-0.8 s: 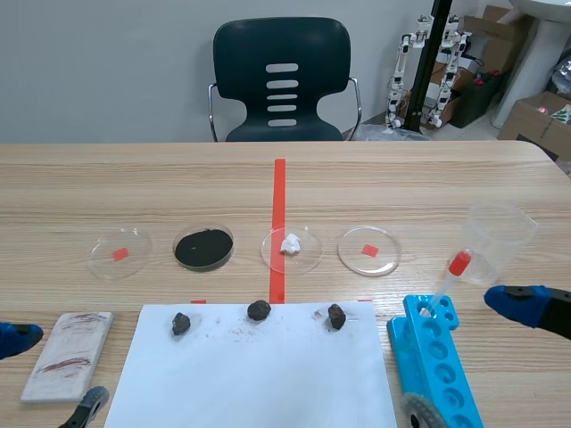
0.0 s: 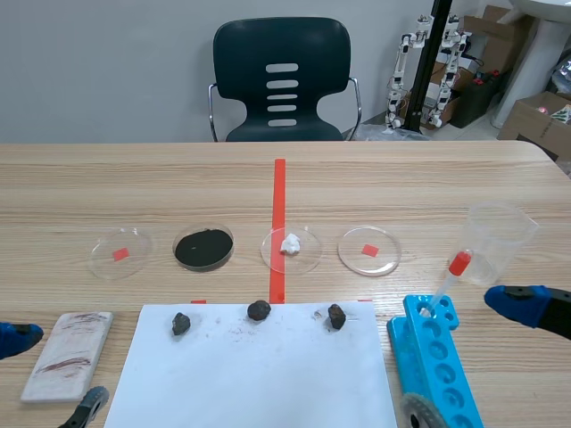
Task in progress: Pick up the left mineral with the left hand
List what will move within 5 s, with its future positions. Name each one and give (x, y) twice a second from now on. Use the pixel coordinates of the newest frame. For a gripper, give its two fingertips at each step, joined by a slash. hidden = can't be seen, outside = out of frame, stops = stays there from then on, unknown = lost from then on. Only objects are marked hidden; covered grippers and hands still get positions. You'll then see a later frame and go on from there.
robot's left gripper: (38, 340)/(92, 386) (43, 313)/(97, 357) (49, 304)/(103, 347) (99, 295)/(151, 309) (133, 286)/(185, 282) (141, 304)/(191, 299) (146, 325)/(194, 319) (160, 323)/(193, 319) (171, 322)/(183, 320) (166, 290)/(178, 289) (117, 262)/(131, 261)

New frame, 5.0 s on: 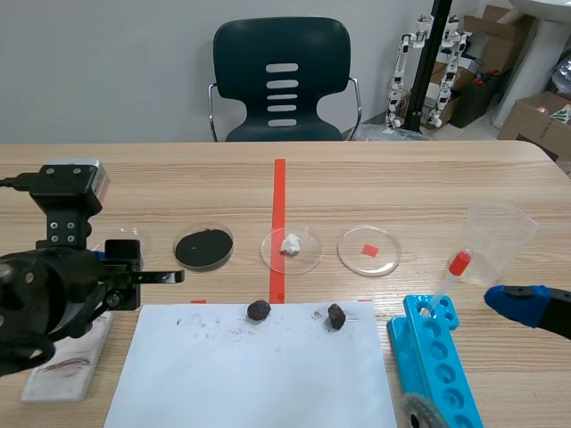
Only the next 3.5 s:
dark gray mineral: hidden (157, 244) (172, 322) (173, 316) stops
robot's left gripper: (117, 262)/(131, 261) (149, 241)/(162, 247) (168, 310)/(182, 324) (168, 303)/(182, 317) stops

